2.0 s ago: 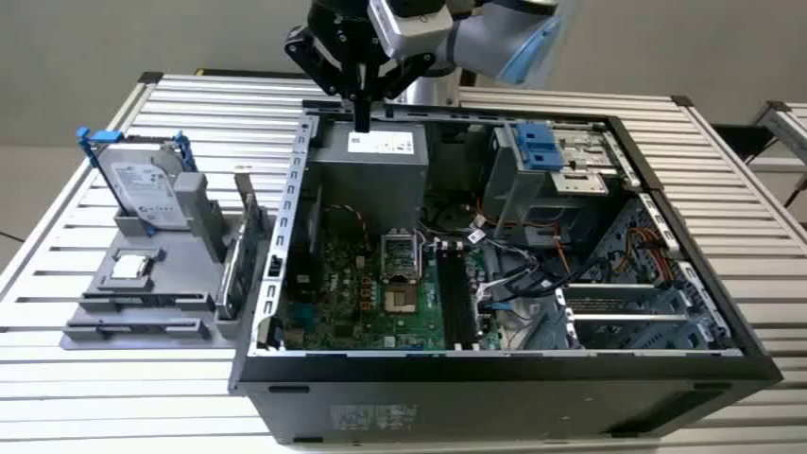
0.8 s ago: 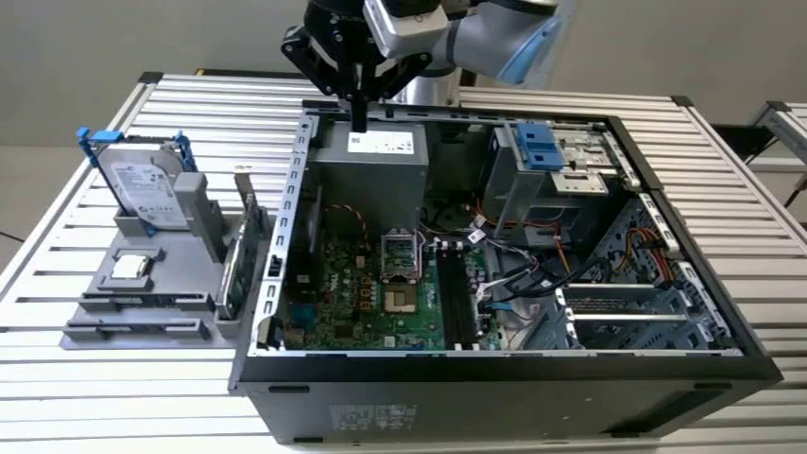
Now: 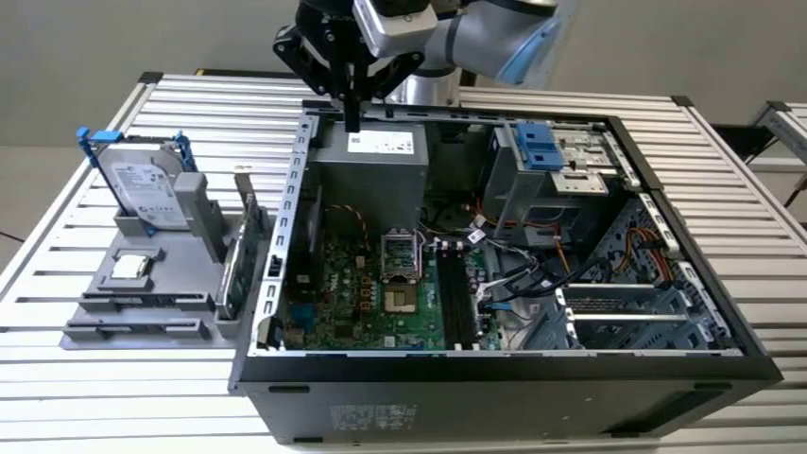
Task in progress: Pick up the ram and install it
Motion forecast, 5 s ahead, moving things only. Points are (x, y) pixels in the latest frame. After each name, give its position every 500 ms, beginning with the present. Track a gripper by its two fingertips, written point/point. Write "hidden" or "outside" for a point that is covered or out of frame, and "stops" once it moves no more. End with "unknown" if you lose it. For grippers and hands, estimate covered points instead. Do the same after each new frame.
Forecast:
gripper: (356, 126)/(356, 126) (350, 126)/(350, 126) (348, 126)/(348, 126) (347, 126)/(347, 126) (345, 126)/(345, 126) (344, 126)/(344, 126) (343, 126)/(343, 126) (341, 126)/(341, 126) (339, 126)/(339, 126) stops

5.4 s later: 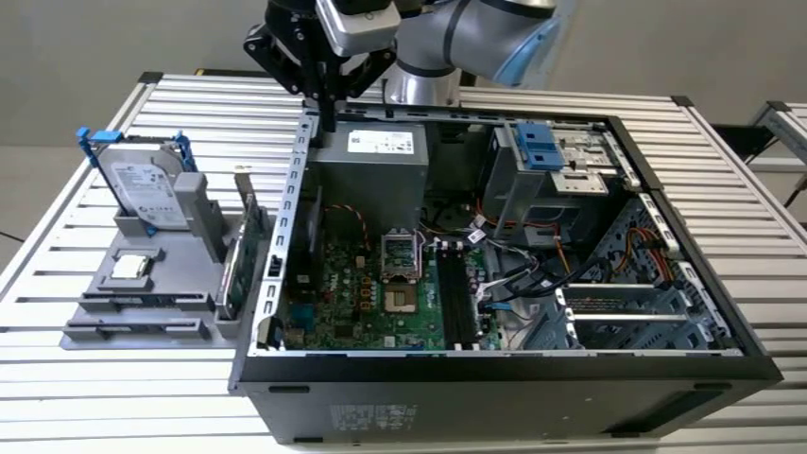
gripper: (332, 125)/(332, 125) (329, 125)/(329, 125) (326, 125)/(326, 125) (323, 125)/(323, 125) (320, 125)/(320, 125) (316, 125)/(316, 125) (312, 125)/(312, 125) (308, 125)/(308, 125) (303, 125)/(303, 125) (297, 124)/(297, 124) (291, 124)/(291, 124)

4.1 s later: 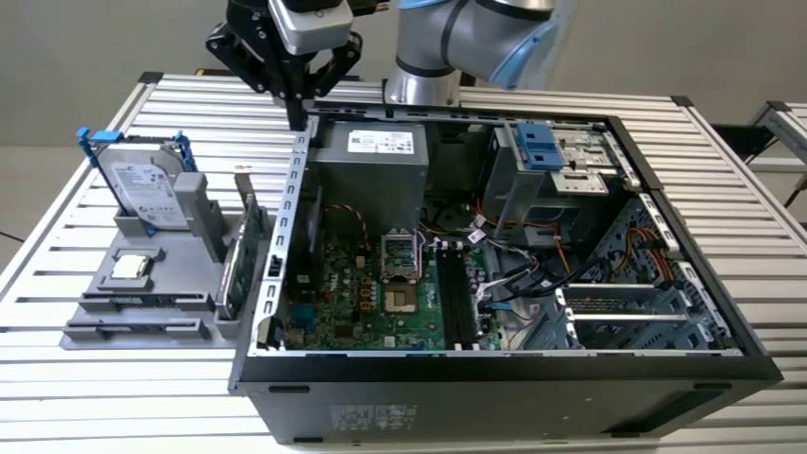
gripper: (302, 124)/(302, 124) (296, 124)/(296, 124) (289, 124)/(289, 124) (283, 124)/(283, 124) (276, 124)/(276, 124) (270, 123)/(270, 123) (266, 123)/(266, 123) (262, 123)/(262, 123) (257, 123)/(257, 123) (250, 123)/(250, 123) (244, 123)/(244, 123)

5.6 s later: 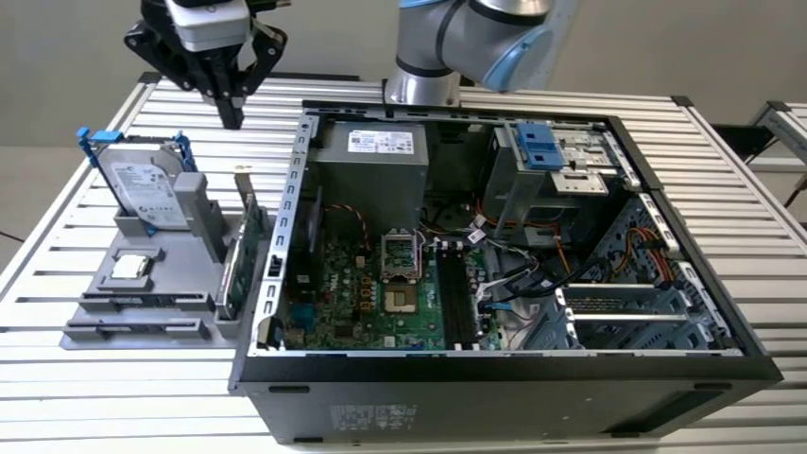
gripper: (237, 122)/(237, 122) (234, 122)/(234, 122) (226, 122)/(226, 122) (213, 122)/(213, 122) (203, 121)/(203, 121) (193, 121)/(193, 121) (184, 121)/(184, 121) (175, 120)/(175, 120) (166, 120)/(166, 120) (156, 120)/(156, 120) (146, 120)/(146, 120)

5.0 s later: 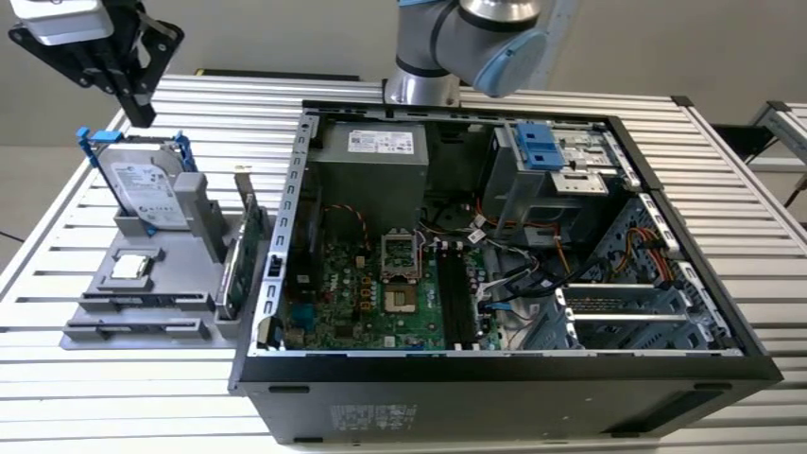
gripper: (146, 120)/(146, 120) (135, 119)/(135, 119) (123, 119)/(123, 119) (114, 119)/(114, 119) (109, 118)/(109, 118) (107, 118)/(107, 118) (105, 118)/(105, 118) (103, 118)/(103, 118) (103, 118)/(103, 118) (102, 120)/(102, 120) (100, 124)/(100, 124)

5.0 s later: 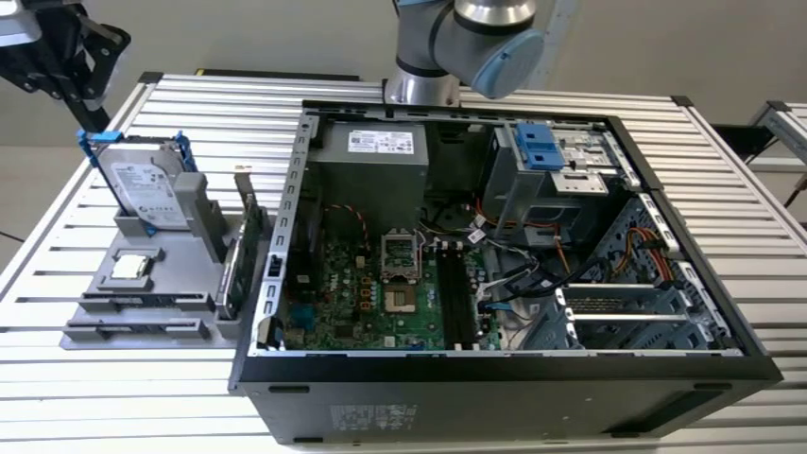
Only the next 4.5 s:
gripper: (100, 124)/(100, 124) (97, 129)/(97, 129) (94, 134)/(94, 134) (91, 138)/(91, 138) (89, 142)/(89, 142) (85, 148)/(85, 148) (82, 154)/(82, 154) (77, 162)/(77, 162) (72, 169)/(72, 169) (67, 177)/(67, 177)

